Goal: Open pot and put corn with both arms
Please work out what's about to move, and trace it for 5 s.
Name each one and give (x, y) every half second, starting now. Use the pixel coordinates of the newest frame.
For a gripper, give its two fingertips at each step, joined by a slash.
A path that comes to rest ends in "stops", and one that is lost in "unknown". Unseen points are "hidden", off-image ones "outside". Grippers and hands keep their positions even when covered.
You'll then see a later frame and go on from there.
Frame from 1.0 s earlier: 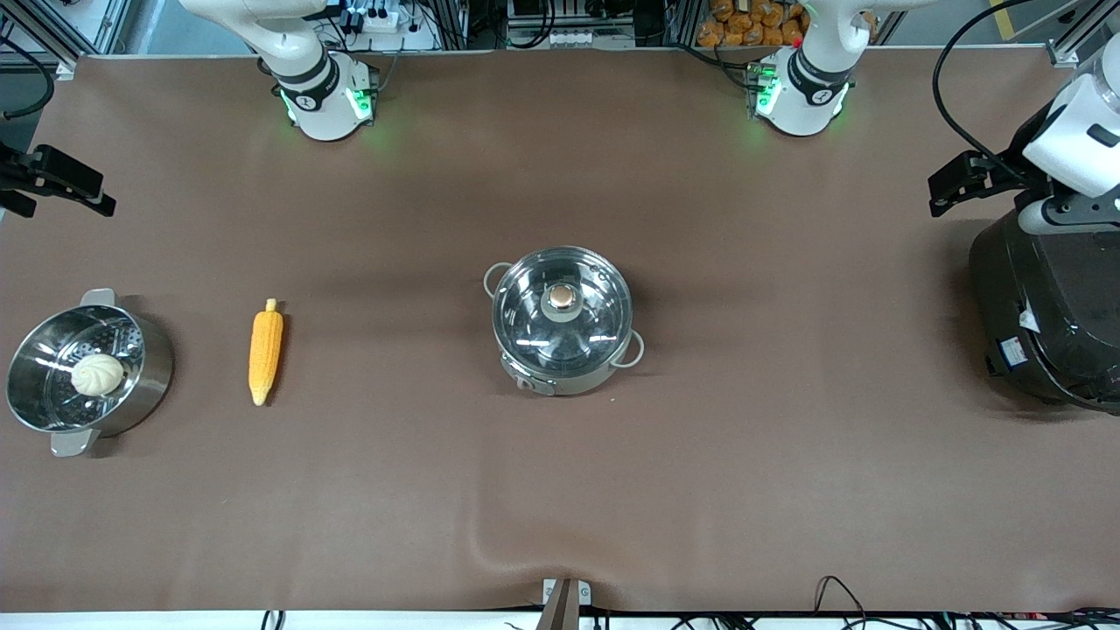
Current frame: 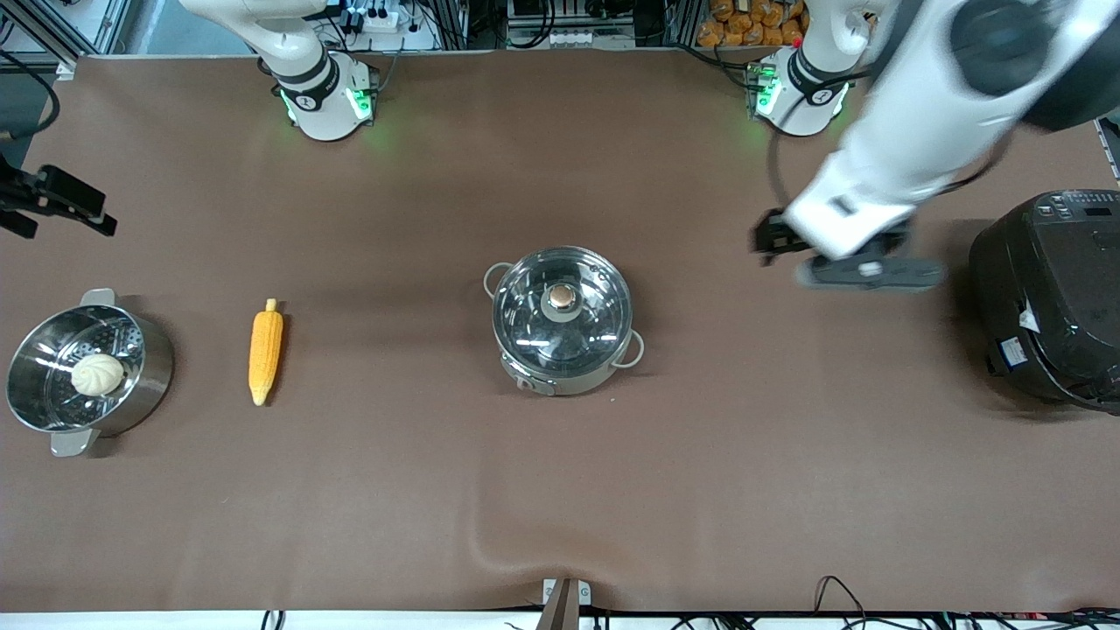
yellow corn cob: (264, 352) (264, 352) (264, 352) (264, 352) (264, 352) (264, 353) (269, 352) (280, 349) (292, 347) (397, 336) (506, 325)
glass pot lid with knob: (562, 310) (562, 310) (562, 310) (562, 310) (562, 310) (562, 310) (589, 313) (658, 320) (728, 327) (753, 332) (777, 337)
robot's left gripper: (767, 261)/(838, 263) (609, 285)/(669, 274) (545, 297)/(596, 276) (534, 305)/(582, 285) (539, 310)/(586, 289) (542, 310)/(583, 292) (548, 307)/(573, 296) (563, 302)/(590, 292) (715, 320)/(747, 314) (782, 350)/(811, 346) (778, 335)/(803, 333)
robot's right gripper: (39, 232)/(112, 230) (112, 290)/(174, 288) (187, 317)/(240, 313) (209, 325)/(257, 319) (234, 335)/(278, 329) (244, 344)/(281, 339) (252, 350)/(272, 347) (233, 342)/(253, 337) (285, 327)/(308, 325) (464, 296)/(484, 297) (538, 309)/(556, 312)

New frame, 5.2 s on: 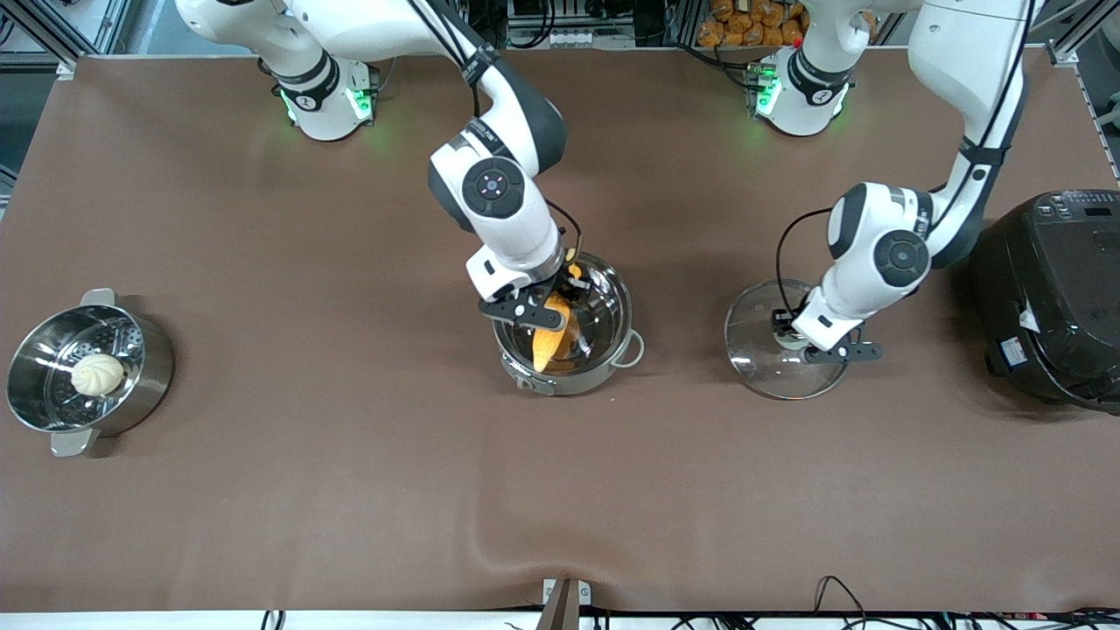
robot's left gripper: (782, 332)/(806, 331) (793, 335)/(827, 334) (821, 346)/(876, 343) (830, 343)/(889, 341) (848, 332)/(912, 330) (873, 313)/(940, 311) (903, 302)/(975, 298) (966, 247)/(1047, 241) (968, 217)/(1048, 212) (957, 215)/(1036, 212) (955, 214)/(1034, 212)
robot's right gripper: (550, 300)/(568, 304) (531, 296)/(576, 309) (412, 346)/(463, 359) (258, 339)/(314, 348) (144, 258)/(211, 268) (43, 249)/(115, 254) (33, 241)/(106, 247) (19, 238)/(95, 243) (22, 234)/(96, 239) (31, 233)/(104, 237) (42, 233)/(113, 235)

